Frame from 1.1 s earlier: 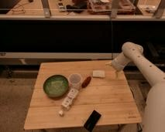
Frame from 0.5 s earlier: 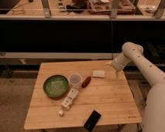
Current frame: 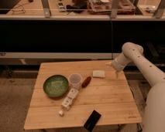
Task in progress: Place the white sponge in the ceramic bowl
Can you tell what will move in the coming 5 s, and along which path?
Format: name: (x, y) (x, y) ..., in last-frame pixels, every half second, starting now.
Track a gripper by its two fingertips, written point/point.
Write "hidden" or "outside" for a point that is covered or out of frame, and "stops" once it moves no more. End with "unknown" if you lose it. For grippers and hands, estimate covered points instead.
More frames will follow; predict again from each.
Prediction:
white sponge: (99, 74) (99, 74) (99, 74) (99, 74) (99, 74) (99, 74) (99, 74) (99, 74) (98, 74) (98, 74) (97, 68)
robot's right gripper: (114, 79)/(102, 68) (114, 79)/(102, 68) (114, 79)/(102, 68) (114, 79)/(102, 67) (112, 76)/(101, 64) (106, 75)/(96, 63) (103, 77)/(95, 65) (103, 78)/(96, 66) (102, 78)/(96, 69) (100, 75)/(98, 72) (99, 68)/(98, 67)

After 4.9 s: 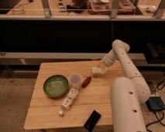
white sponge: (98, 71) (93, 60) (78, 56) (64, 58) (63, 71) (58, 74) (56, 74) (54, 75) (53, 78) (51, 80) (50, 81)
robot's right gripper: (99, 70)/(98, 69) (95, 58)/(95, 57) (80, 54)/(80, 53) (67, 56)/(66, 55) (66, 68)/(65, 67) (59, 71)/(58, 70) (59, 71)/(58, 70) (55, 71)/(54, 70) (54, 74)/(53, 73) (52, 77)/(51, 76) (55, 81)/(46, 76)

